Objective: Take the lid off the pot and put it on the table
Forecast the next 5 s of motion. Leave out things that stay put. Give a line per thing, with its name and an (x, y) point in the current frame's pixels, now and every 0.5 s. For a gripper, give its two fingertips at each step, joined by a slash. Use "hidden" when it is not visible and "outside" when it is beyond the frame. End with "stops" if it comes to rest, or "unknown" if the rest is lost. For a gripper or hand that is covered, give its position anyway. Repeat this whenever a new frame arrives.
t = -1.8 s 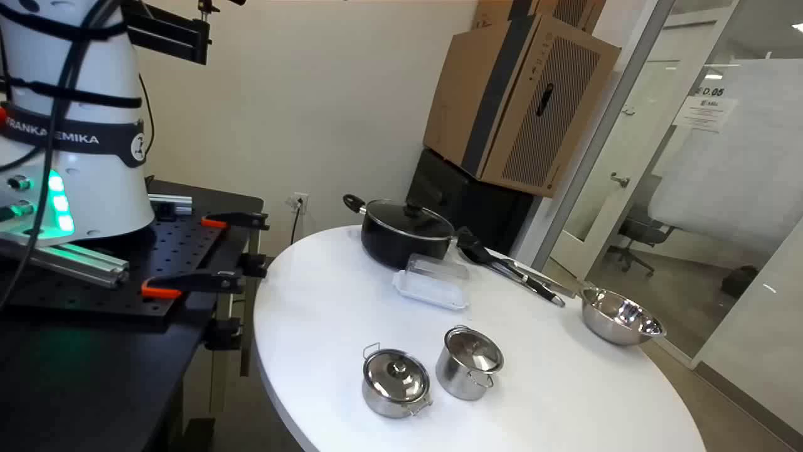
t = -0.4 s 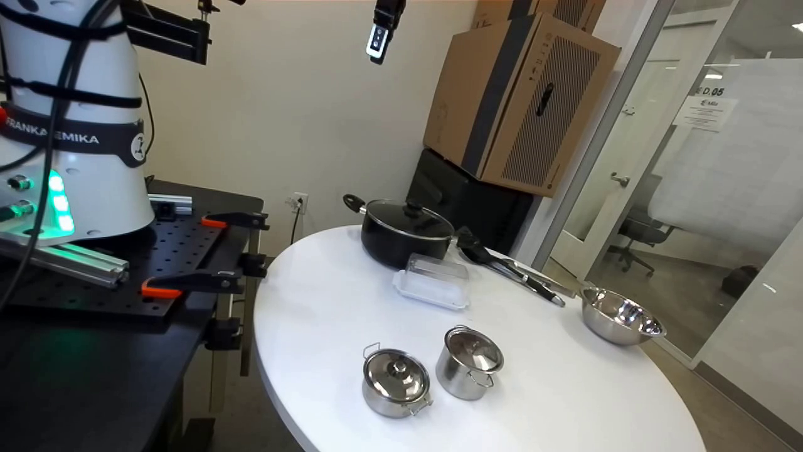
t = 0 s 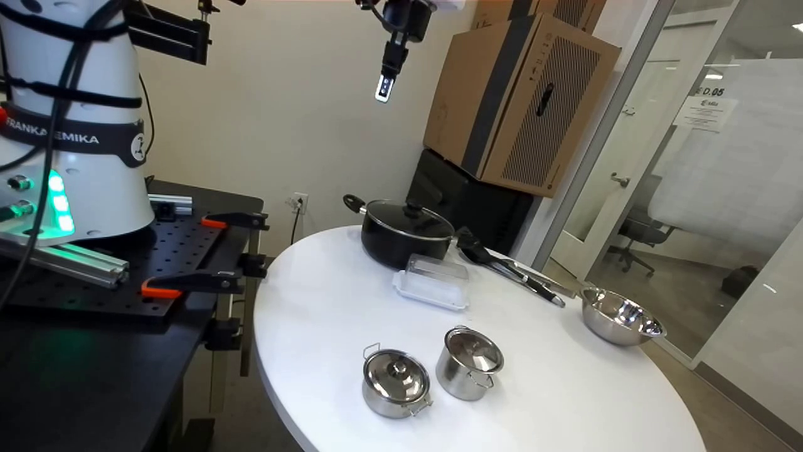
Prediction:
gripper: (383, 101)/(383, 103) (414, 127)/(408, 124) (430, 141)/(420, 136) (417, 162)/(405, 159) (419, 170)/(409, 167) (420, 173)/(408, 168) (426, 179)/(413, 172) (421, 192)/(408, 183) (425, 198)/(411, 188) (422, 203)/(408, 193) (422, 207)/(409, 197)

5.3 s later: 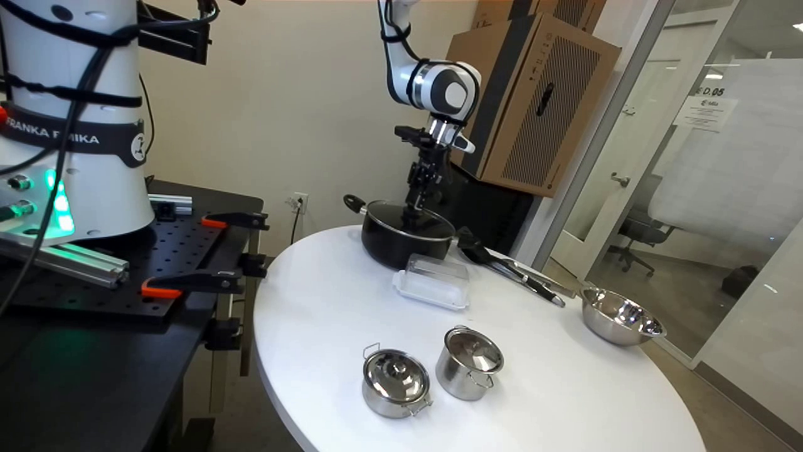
glass lid with black knob: (410, 220) (411, 220) (419, 209) (420, 200) (415, 193) (411, 198) (407, 208) (378, 218) (331, 237) (332, 242) (339, 251)
gripper: (419, 209)/(410, 203) (418, 209)/(411, 203) (422, 203)/(415, 197) (434, 172)/(426, 167) (423, 174)/(414, 170) (421, 181)/(410, 176) (419, 190)/(406, 183) (397, 202)/(384, 195) (346, 222)/(336, 214) (344, 227)/(334, 218) (353, 231)/(345, 223)

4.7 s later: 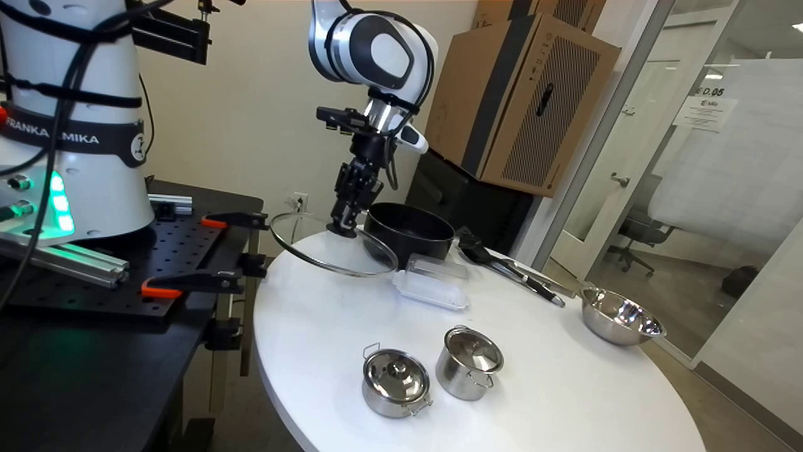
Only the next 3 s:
glass lid with black knob: (335, 244) (341, 254) (343, 270) (346, 285) (350, 300) (357, 306) (358, 306)
gripper: (347, 227)/(337, 219) (354, 236)/(346, 227) (354, 252)/(348, 242) (361, 266)/(355, 257) (356, 282)/(351, 273) (367, 284)/(360, 274) (372, 279)/(359, 263)

